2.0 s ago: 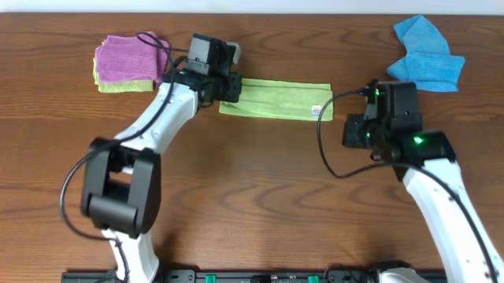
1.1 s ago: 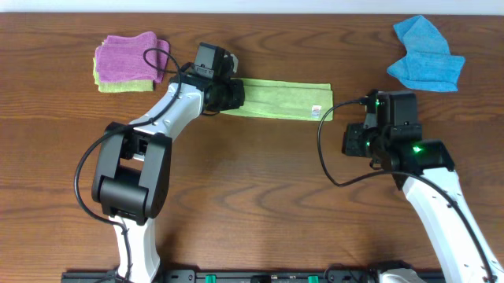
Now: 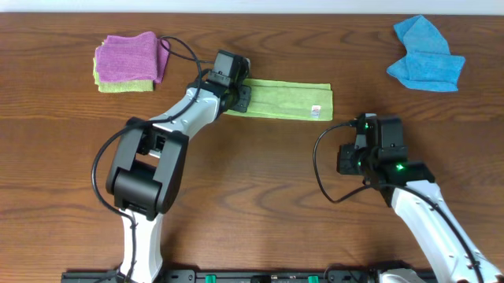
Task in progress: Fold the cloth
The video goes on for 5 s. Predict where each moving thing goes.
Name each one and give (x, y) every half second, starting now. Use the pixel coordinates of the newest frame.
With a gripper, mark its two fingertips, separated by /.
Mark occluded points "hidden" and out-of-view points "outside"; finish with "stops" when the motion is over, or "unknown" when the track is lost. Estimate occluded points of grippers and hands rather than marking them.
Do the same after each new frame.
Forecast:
robot's right gripper: (343, 152)/(343, 152) (346, 149)/(346, 149) (324, 132)/(336, 136) (336, 121)/(353, 135) (328, 112)/(339, 125) (311, 109)/(320, 123) (312, 106)/(321, 120) (319, 93)/(333, 109) (306, 87)/(319, 102) (300, 95)/(309, 106) (310, 93)/(318, 103)

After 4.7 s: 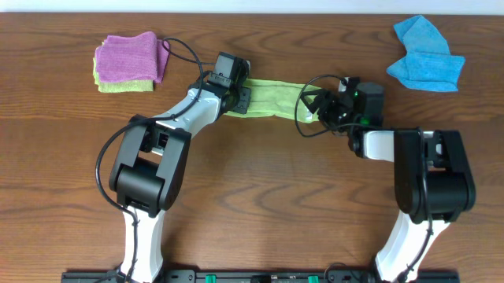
green cloth: (276, 99) (276, 98) (276, 98) (269, 97) (261, 97) (250, 96) (250, 95) (252, 95) (257, 98) (263, 101) (269, 102)
robot's left gripper: (240, 97)/(240, 98) (240, 97)/(240, 98) (240, 97)/(240, 98) (240, 97)/(240, 98) (239, 97)/(240, 97) (225, 87)/(225, 87) (233, 86)/(233, 86) (229, 91)/(229, 91) (233, 99)/(233, 99) (241, 106)/(241, 106) (251, 111)/(252, 112)
robot's right gripper: (302, 95)/(311, 106) (311, 93)/(316, 99) (310, 93)/(310, 93) (292, 88)/(292, 88) (275, 89)/(275, 89) (274, 87)/(274, 87) (275, 86)/(275, 86) (277, 83)/(277, 83) (280, 88)/(280, 88) (288, 86)/(288, 86) (291, 84)/(291, 84)

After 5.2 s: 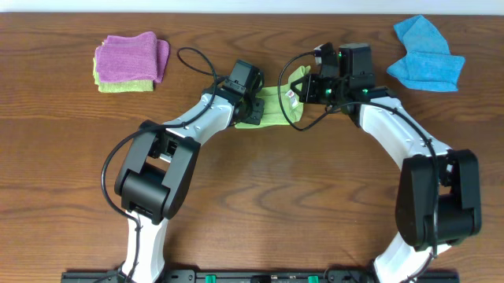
green cloth: (272, 103) (269, 105) (266, 106) (264, 106) (262, 106) (260, 106) stops
robot's left gripper: (254, 113)/(255, 113) (254, 112)/(254, 112) (254, 112)/(254, 112) (242, 99)/(243, 99) (226, 71)/(227, 71) (185, 69)/(186, 69) (189, 86)/(189, 87) (193, 90)/(194, 90) stops
robot's right gripper: (292, 86)/(292, 86) (279, 96)/(279, 96) (271, 98)/(271, 98) (272, 98)/(272, 98) (266, 97)/(266, 97) (257, 99)/(257, 99) (245, 105)/(245, 105) (246, 102)/(246, 102) (247, 95)/(247, 95) (231, 105)/(255, 98) (234, 102)/(262, 95)

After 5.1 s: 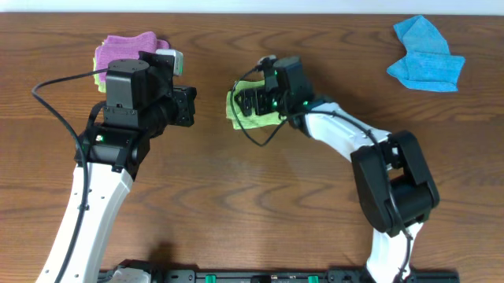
robot's left gripper: (195, 90)/(196, 90) (197, 94)/(198, 94) (202, 104)/(203, 104) (204, 104)/(205, 104) (179, 101)/(180, 101) (147, 119)/(148, 119) (148, 122)/(149, 122) (149, 122)/(150, 122) (157, 123)/(157, 123) (161, 129)/(162, 129) (182, 133)/(183, 133)
robot's right gripper: (235, 95)/(264, 89) (246, 99)/(277, 95) (266, 95)/(266, 95) (254, 107)/(254, 107) (251, 110)/(251, 110) (244, 111)/(244, 111) (231, 122)/(231, 122) (241, 100)/(241, 100) (331, 70)/(331, 70) (403, 161)/(403, 161) (435, 175)/(435, 175)

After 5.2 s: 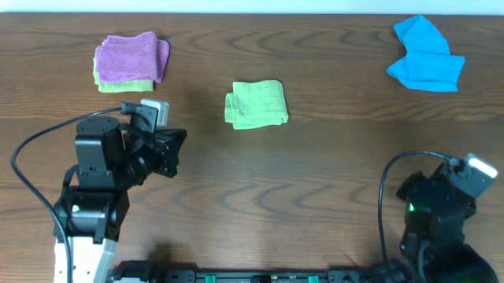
robot's left gripper: (185, 131)/(186, 131) (186, 130)/(186, 130) (189, 130)/(189, 130) (188, 130)/(188, 130) (188, 128)/(188, 129) (188, 132)/(189, 132) (203, 123)/(204, 123) (229, 123)/(236, 122) (206, 121)/(225, 110) (218, 125)/(236, 112) (219, 131)/(236, 115)
robot's right gripper: (441, 165)/(441, 165) (486, 166)/(486, 166) (430, 147)/(430, 147) (404, 142)/(404, 142) (413, 162)/(413, 162) (388, 158)/(432, 174) (387, 163)/(430, 180) stops

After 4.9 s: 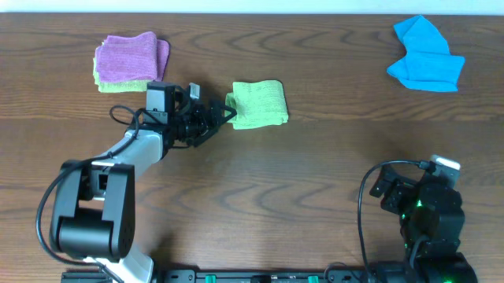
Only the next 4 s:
green cloth: (257, 105) (257, 105) (257, 105) (257, 105) (258, 105) (258, 104) (258, 98) (250, 89) (242, 80)
robot's left gripper: (219, 128)/(236, 113) (225, 128)/(241, 112) (232, 131)/(248, 113) (234, 122)/(251, 106) (236, 122)/(252, 105) (239, 119)/(243, 115) (242, 107)/(242, 106) (233, 94)/(233, 94) (231, 86)/(231, 86)

